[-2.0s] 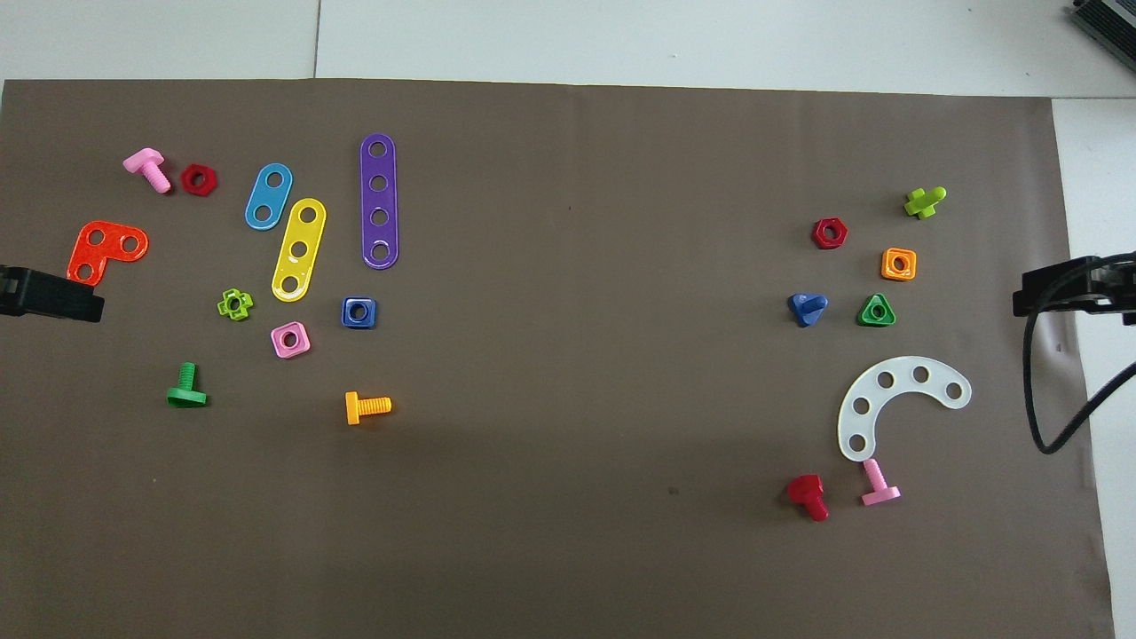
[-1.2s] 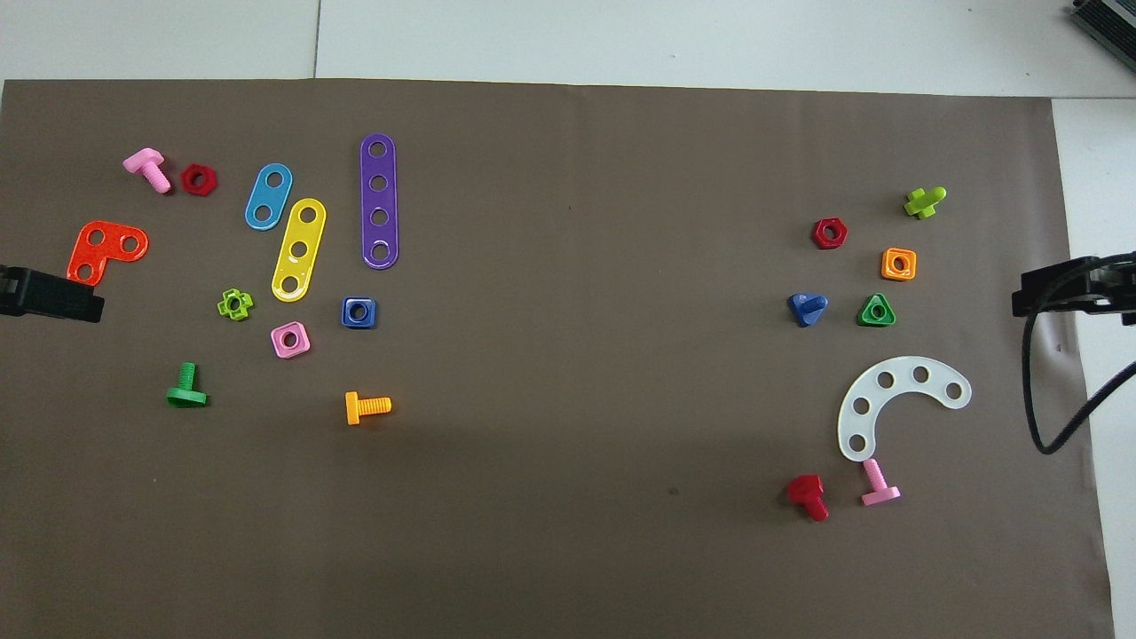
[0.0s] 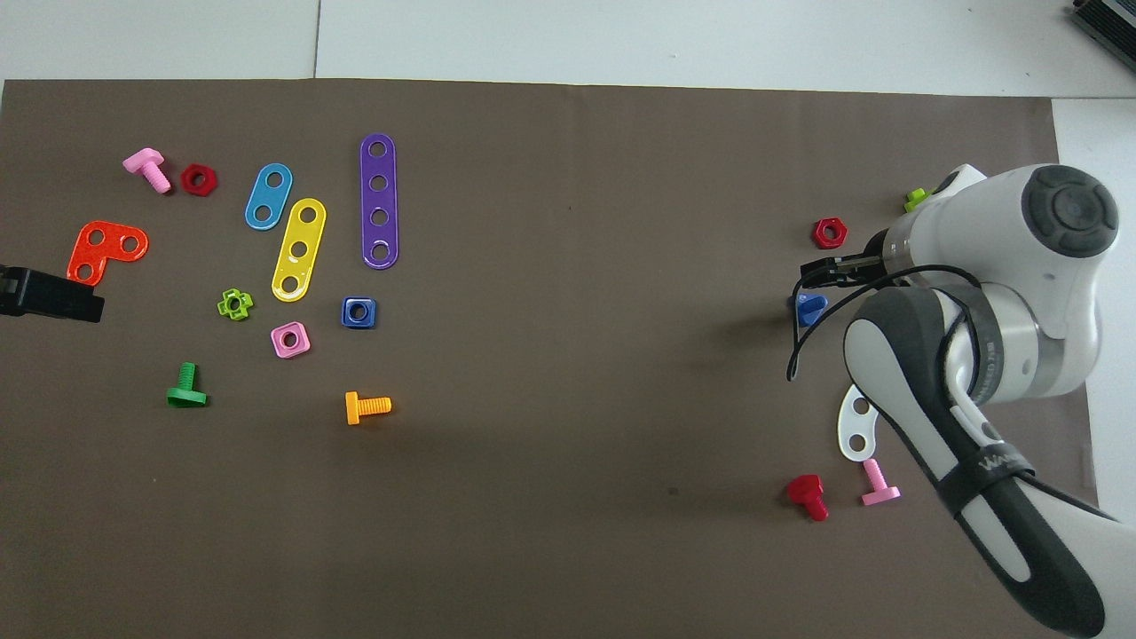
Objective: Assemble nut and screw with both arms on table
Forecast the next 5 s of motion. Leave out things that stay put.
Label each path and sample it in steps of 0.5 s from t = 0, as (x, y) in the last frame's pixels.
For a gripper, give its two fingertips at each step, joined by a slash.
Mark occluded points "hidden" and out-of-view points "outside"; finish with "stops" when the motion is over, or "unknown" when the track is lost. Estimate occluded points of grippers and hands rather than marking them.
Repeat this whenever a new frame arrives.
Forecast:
blue triangular-head screw: (808, 309) (808, 309) (808, 309) (808, 309) (808, 309) (808, 309) (806, 307) (806, 307) (810, 294) (802, 283) (700, 293)
robot's right gripper: (879, 273)/(812, 279) (855, 301)/(793, 309) (842, 304)/(795, 311) (837, 305)/(794, 311) (832, 306)/(795, 311) (828, 307)/(796, 312) (821, 307)/(801, 310) (817, 308)/(805, 309) (823, 292)/(811, 294) (810, 279)/(796, 280) (711, 293)/(696, 295)

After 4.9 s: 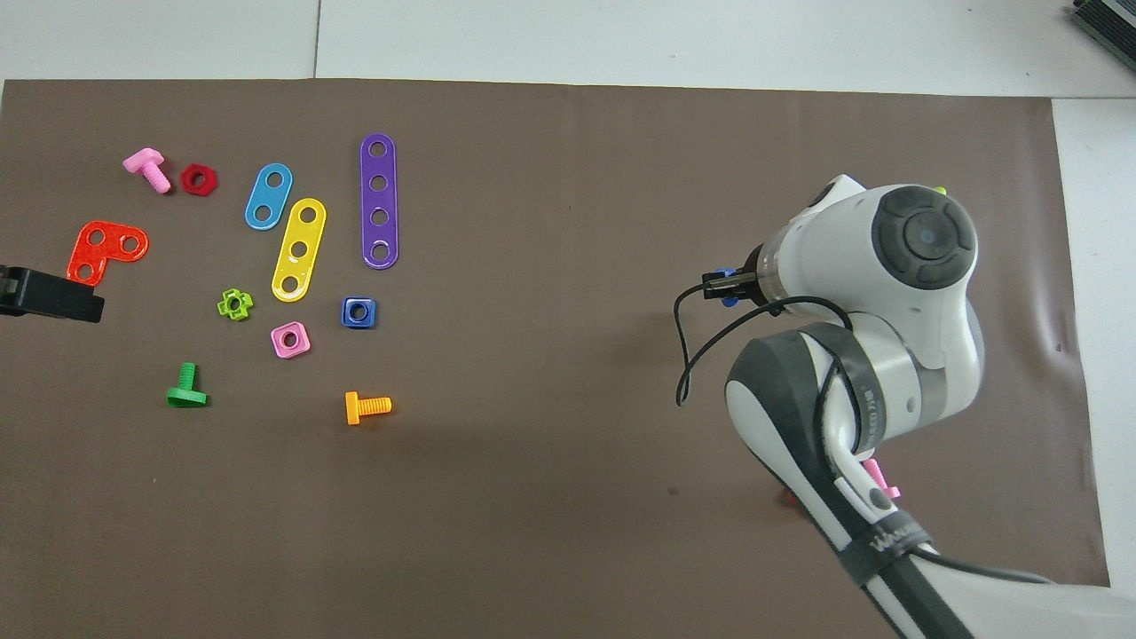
blue triangular-head screw: (728, 286) (616, 316) hidden hidden hidden hidden (577, 346) stops
robot's left gripper: (86, 307)/outside (86, 307)/outside (86, 307)/outside (86, 307)/outside (90, 307)/outside (93, 303)/outside (187, 303)/(98, 293) (313, 304)/(240, 298) (354, 292)/(289, 288) (385, 296)/(326, 294) (378, 299)/(333, 299)
robot's right gripper: (740, 287)/(726, 289) (629, 312)/(615, 313) (588, 331)/(574, 331) (586, 339)/(573, 339) (588, 345)/(575, 345) (603, 344)/(550, 345) (676, 289)/(606, 280) (843, 236)/(766, 219) (997, 262)/(904, 245) (1063, 295)/(965, 282) (1091, 303)/(992, 293)

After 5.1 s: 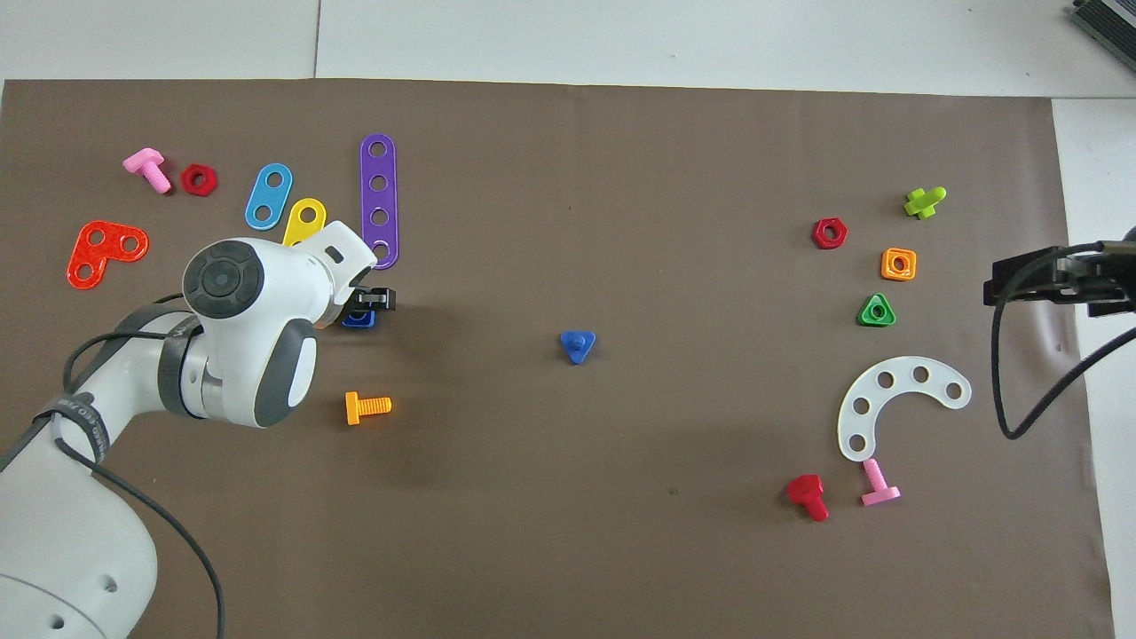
blue square nut: (359, 312) (352, 309) (397, 279) (501, 287) hidden hidden hidden hidden hidden hidden hidden
robot's left gripper: (376, 299)/(333, 298) (362, 279)/(332, 280) (427, 253)/(396, 256) (536, 275)/(503, 277) (575, 298)/(543, 299) (587, 318)/(557, 319) (588, 317)/(557, 318) (587, 317)/(556, 317) (586, 314)/(555, 315) (583, 311)/(552, 312) (586, 323)/(555, 324)

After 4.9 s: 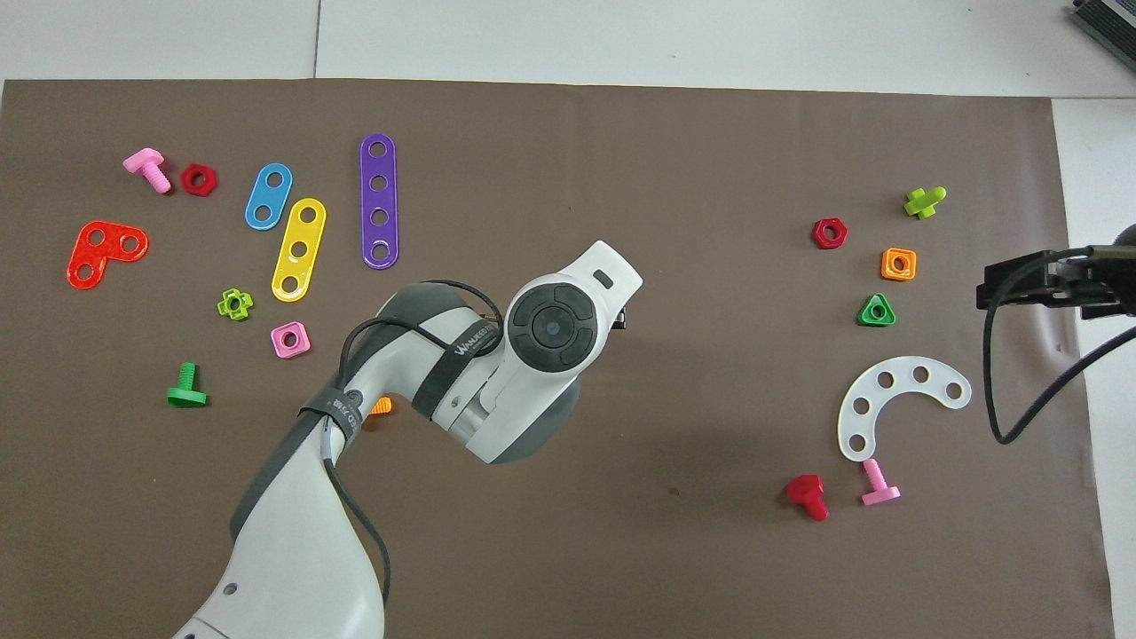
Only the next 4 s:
robot's left gripper: (587, 318)/(555, 318) (581, 333)/(550, 334) (597, 319)/(533, 323) (510, 292)/(438, 293) (335, 275)/(255, 266) (146, 258)/(52, 240) (99, 247)/outside (103, 275)/(1, 265) (100, 284)/outside

